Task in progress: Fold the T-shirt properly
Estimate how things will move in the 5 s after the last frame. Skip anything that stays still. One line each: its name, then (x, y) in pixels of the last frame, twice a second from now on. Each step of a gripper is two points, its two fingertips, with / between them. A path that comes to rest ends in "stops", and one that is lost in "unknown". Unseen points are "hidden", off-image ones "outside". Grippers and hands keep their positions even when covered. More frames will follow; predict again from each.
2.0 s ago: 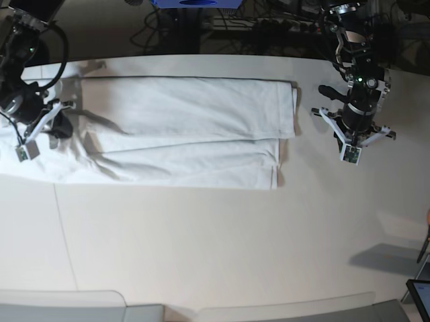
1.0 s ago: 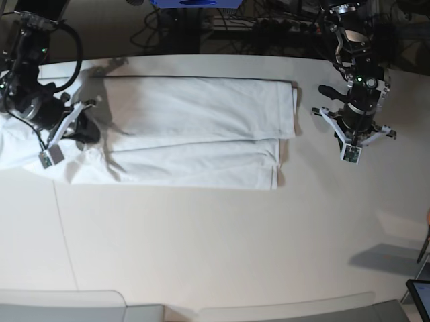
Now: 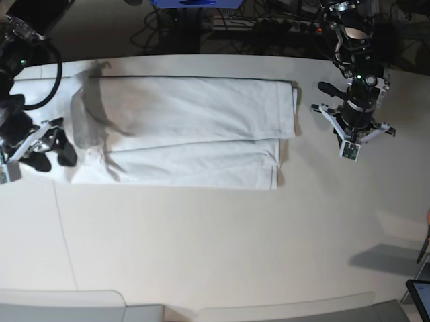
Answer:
robot's left gripper: (342, 142)/(342, 142) (341, 143)/(341, 143) (321, 144)/(321, 144) (272, 140)/(272, 140) (271, 138)/(271, 137) (274, 137)/(274, 137) (274, 137)/(274, 137) (280, 141)/(280, 141) (281, 144)/(281, 144) (281, 143)/(281, 143) (278, 140)/(278, 140)
robot's right gripper: (79, 161)/(57, 165) (17, 161)/outside outside (6, 169)/outside (0, 167)/outside outside outside outside (34, 150)/(34, 150) (68, 131)/(68, 131) (101, 120)/(101, 120)

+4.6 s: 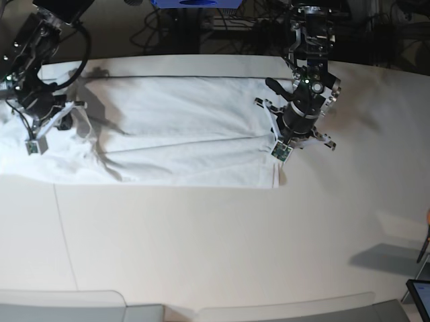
white T-shirt: (139, 131) (139, 131) (139, 131) (139, 130) (140, 129) (140, 129) (140, 129) (139, 127) (137, 134) (115, 133) (95, 131)
robot's left gripper: (281, 143)/(281, 142) (278, 139)/(278, 139) (280, 138)/(279, 138) (295, 141)/(295, 141) (331, 144)/(315, 142) (322, 137)/(291, 134) (284, 145)/(258, 139) (260, 131)/(258, 131) (259, 147)/(256, 146) (183, 155)/(181, 154) (131, 144)/(128, 143)
robot's right gripper: (72, 126)/(72, 126) (100, 119)/(100, 119) (82, 127)/(82, 127) (108, 134)/(108, 134) (81, 142)/(80, 142) (60, 139)/(59, 139) (66, 137)/(66, 137) (67, 137)/(67, 137) (59, 132)/(59, 132) stops

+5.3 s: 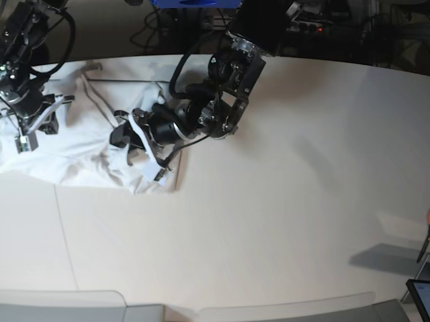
robot's left gripper: (115, 136)/(113, 135) (106, 135)/(95, 128) (105, 158)/(90, 139) (244, 163)/(244, 163) (264, 148)/(264, 148) (265, 143)/(265, 143) (265, 140)/(265, 140) (265, 141)/(265, 141) (265, 141)/(265, 141) (266, 140)/(265, 140) (264, 137)/(264, 137)
robot's right gripper: (59, 131)/(59, 131) (59, 130)/(59, 130) (59, 134)/(59, 134) (91, 141)/(91, 141) (105, 134)/(100, 139) (123, 114)/(105, 137) (133, 123)/(114, 143) (122, 126)/(107, 143) (112, 142)/(108, 146) (103, 153)/(100, 157) (95, 163)/(92, 167)

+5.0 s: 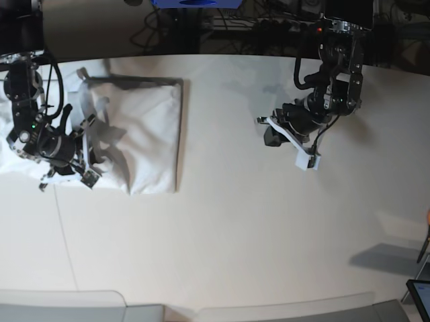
white T-shirt: (87, 132) (87, 134) (87, 134) (87, 134) (87, 134) (87, 132) (87, 132) (87, 132) (89, 132) (119, 135) (124, 133)
robot's left gripper: (264, 137)/(264, 137) (262, 138)/(262, 138) (252, 144)/(252, 144) (169, 138)/(169, 138) (164, 126)/(163, 126) (194, 119)/(194, 119) (161, 140)/(161, 140) (135, 141)/(135, 141) (160, 131)/(160, 131) (205, 134)/(205, 134) (215, 118)/(214, 118)
robot's right gripper: (95, 163)/(92, 167) (67, 171)/(52, 183) (83, 155)/(76, 160) (49, 139)/(46, 140) (53, 122)/(32, 125) (57, 117)/(35, 120) (56, 117)/(34, 121) (45, 116)/(22, 118) (45, 116)/(21, 118) (44, 115)/(21, 116) (29, 130)/(12, 130)

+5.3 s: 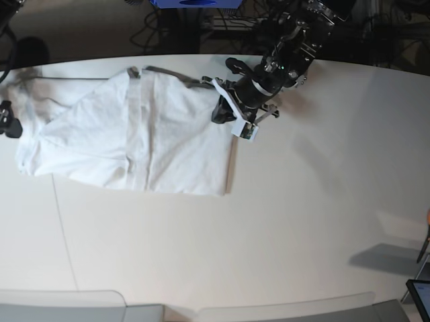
robot's left gripper: (213, 112)/(213, 112) (203, 142)/(203, 142) (202, 135)/(202, 134) (208, 133)/(208, 133) (263, 128)/(263, 128) (281, 123)/(281, 123) (266, 112)/(266, 112) (252, 121)/(252, 121) (233, 123)/(233, 123) (226, 130)/(226, 130) (222, 130)/(222, 130)
robot's right gripper: (22, 135)/(7, 131) (25, 132)/(11, 129) (24, 131)/(10, 127) (21, 132)/(8, 128) (15, 139)/outside (16, 139)/outside (22, 143)/(9, 134) (42, 144)/(28, 137) (47, 141)/(35, 134) (46, 130)/(38, 125) (43, 122)/(42, 122)

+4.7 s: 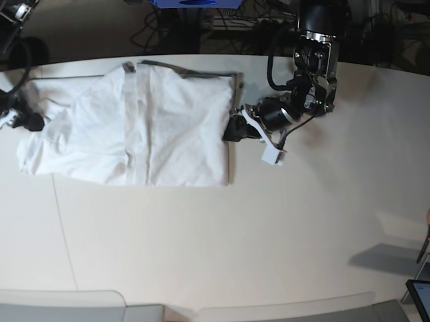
white T-shirt: (130, 125) (123, 125) (115, 124) (105, 121) (110, 123) (111, 120) (109, 114) stops
robot's left gripper: (223, 129)/(222, 129) (220, 130)/(220, 130) (205, 127)/(205, 127) (188, 128)/(187, 128) (182, 134)/(182, 134) (166, 131)/(166, 131) (158, 128)/(158, 128) (159, 129)/(159, 129) (163, 131)/(163, 131) (174, 133)/(174, 133) (182, 139)/(182, 139)
robot's right gripper: (46, 123)/(44, 122) (36, 134)/(35, 134) (39, 144)/(37, 144) (48, 139)/(46, 138) (70, 138)/(68, 139) (85, 137)/(83, 137) (105, 123)/(103, 124) (124, 128)/(119, 127) (137, 122)/(127, 115) (157, 113)/(147, 106) (117, 135)/(105, 138)

